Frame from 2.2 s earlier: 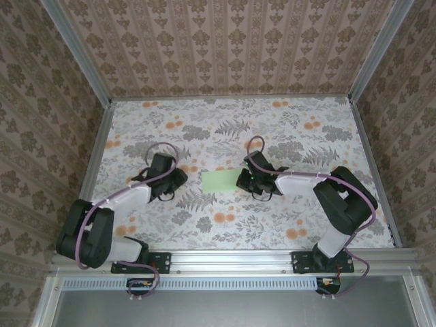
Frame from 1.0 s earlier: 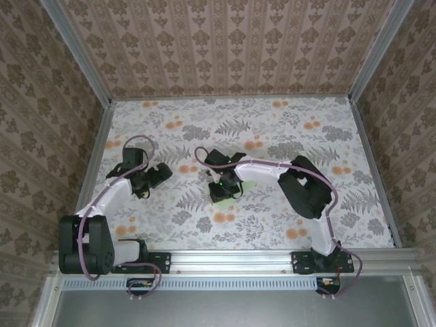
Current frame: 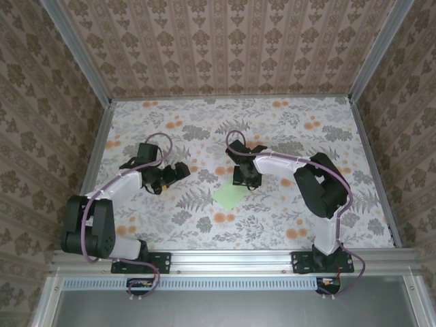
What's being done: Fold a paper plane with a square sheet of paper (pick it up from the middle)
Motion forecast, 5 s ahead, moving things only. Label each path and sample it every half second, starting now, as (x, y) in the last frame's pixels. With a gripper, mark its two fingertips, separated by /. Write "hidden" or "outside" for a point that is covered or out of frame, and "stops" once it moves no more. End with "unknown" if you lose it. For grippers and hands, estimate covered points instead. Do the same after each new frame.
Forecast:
light green folded paper: (236, 187) (228, 185) (223, 183) stops
robot's left gripper: (169, 185)/(187, 174) (185, 184)/(201, 177) (181, 188)/(192, 180) (168, 188)/(179, 178) (167, 190)/(178, 179) (168, 190)/(179, 179) (170, 190)/(181, 180) (174, 190)/(184, 180) (198, 188)/(206, 181) (206, 188)/(211, 183) (206, 188)/(211, 182)
robot's right gripper: (239, 182)/(250, 184) (223, 176)/(233, 176) (214, 188)/(226, 186) (205, 195)/(222, 189) (207, 197)/(224, 190) (211, 195)/(223, 192) stops

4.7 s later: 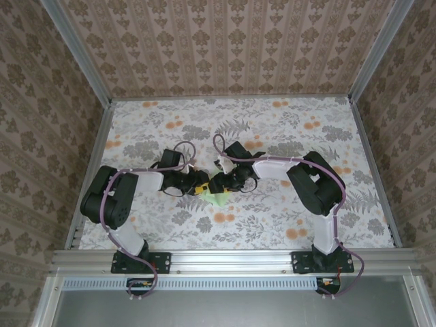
robot's left gripper: (206, 188)/(211, 183) (206, 188)/(211, 183) (207, 187)/(212, 183) (213, 188)/(218, 183) (221, 186)/(225, 182) (216, 190)/(220, 187) (220, 189)/(222, 187) (221, 186)/(226, 182) stops
robot's right gripper: (210, 193)/(220, 192) (215, 188)/(224, 187) (223, 182)/(230, 182) (224, 180)/(232, 180) (226, 179)/(233, 179) (227, 179)/(233, 179) (228, 179)/(232, 180) (227, 179)/(232, 180) (226, 179)/(232, 180) (224, 179)/(230, 180) (225, 182)/(228, 183)

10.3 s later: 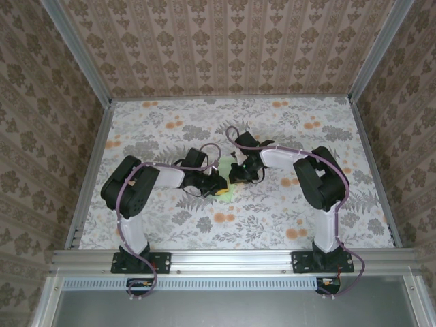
robot's left gripper: (227, 190)/(228, 189) (227, 191)/(228, 190) (227, 191)/(227, 190) (227, 191)/(227, 190) (227, 191)/(227, 190) (223, 185)/(224, 184) (221, 184)/(222, 184) (218, 182)/(220, 181) (215, 175)/(219, 174) (212, 174)/(216, 172) (220, 176)/(222, 175)

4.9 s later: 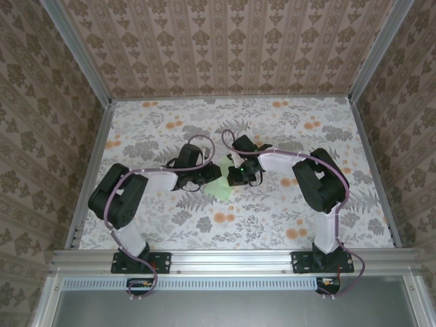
robot's left gripper: (219, 174)/(221, 173) (217, 177)/(219, 176) (210, 173)/(212, 172) (216, 172)/(218, 172) (217, 176)/(219, 175) (209, 171)/(211, 170) (218, 174)/(219, 174) (218, 178)/(219, 178) stops
robot's right gripper: (231, 185)/(231, 185) (231, 185)/(232, 185) (231, 185)/(232, 185) (231, 185)/(232, 185) (231, 185)/(232, 185) (231, 185)/(232, 185) (231, 185)/(232, 185) (231, 184)/(231, 184) (224, 193)/(225, 193) stops

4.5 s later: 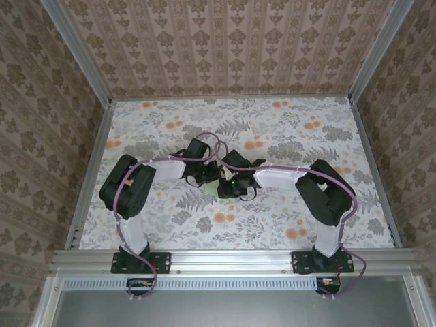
robot's left gripper: (218, 178)/(219, 178) (218, 178)/(219, 178) (218, 178)/(219, 178) (218, 178)/(219, 178) (219, 178)/(219, 178) (218, 178)/(219, 178) (218, 178)/(219, 178) (218, 178)/(219, 177) (217, 181)/(220, 180) (224, 188)/(225, 187) (224, 187)/(225, 187)
robot's right gripper: (220, 196)/(221, 196) (222, 195)/(223, 195) (223, 196)/(224, 196) (226, 198)/(227, 198) (224, 192)/(224, 192) (223, 193)/(224, 193) (230, 202)/(230, 202) (227, 194)/(227, 194) stops

